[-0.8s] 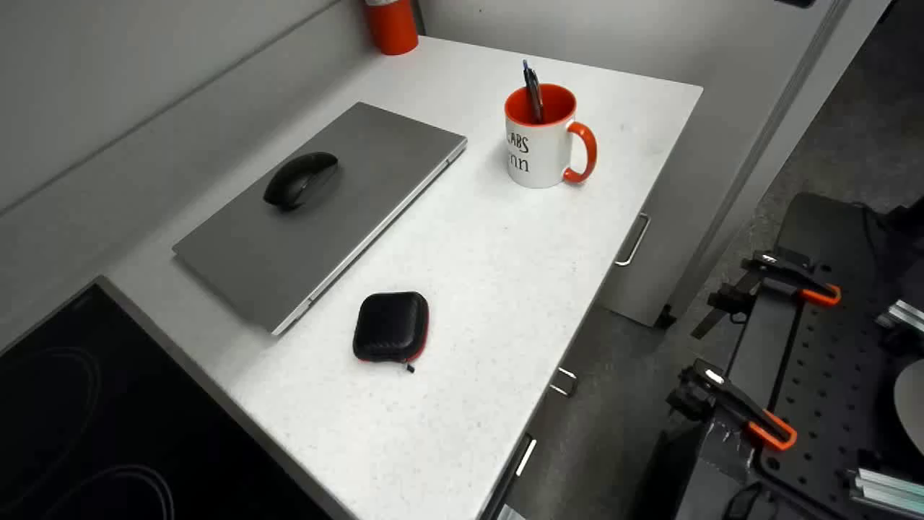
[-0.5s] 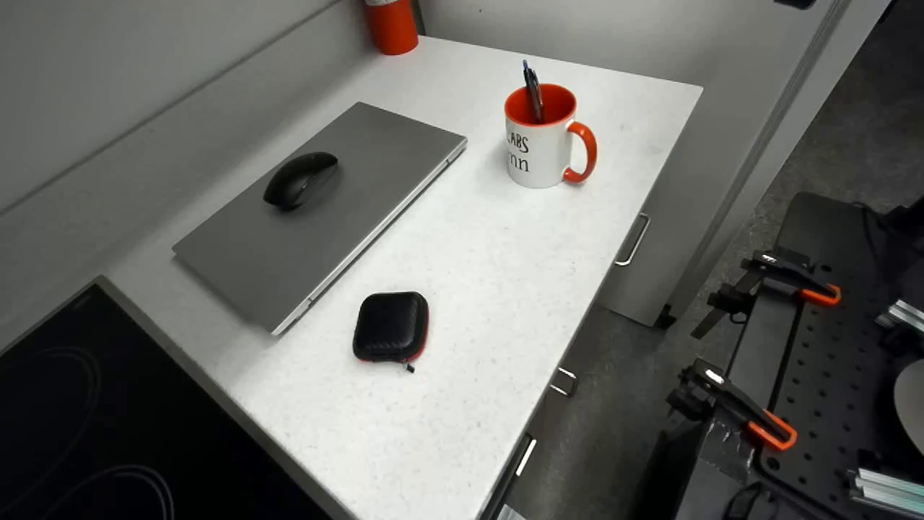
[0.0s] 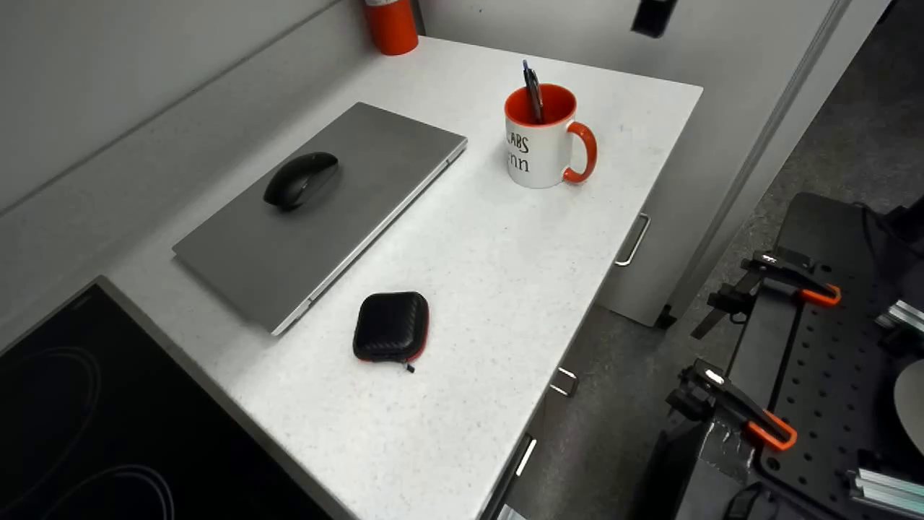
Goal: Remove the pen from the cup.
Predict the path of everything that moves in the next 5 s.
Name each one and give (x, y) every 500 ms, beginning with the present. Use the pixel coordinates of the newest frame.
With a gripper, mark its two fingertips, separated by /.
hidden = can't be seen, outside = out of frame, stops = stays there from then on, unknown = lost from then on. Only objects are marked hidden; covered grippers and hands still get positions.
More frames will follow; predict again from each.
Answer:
black pen: (536, 114) (536, 114) (536, 114) (536, 114) (536, 114) (536, 114) (536, 114) (536, 114) (531, 92) (535, 46) (595, 10)
black robot gripper: (647, 33)/(693, 0) (554, 48)/(606, 6) (549, 53)/(602, 12) (530, 64)/(588, 28) (512, 74)/(574, 44) (511, 78)/(561, 55) (513, 81)/(548, 66) (515, 84)/(535, 76) (514, 58)/(530, 52) (513, 40)/(527, 35) outside

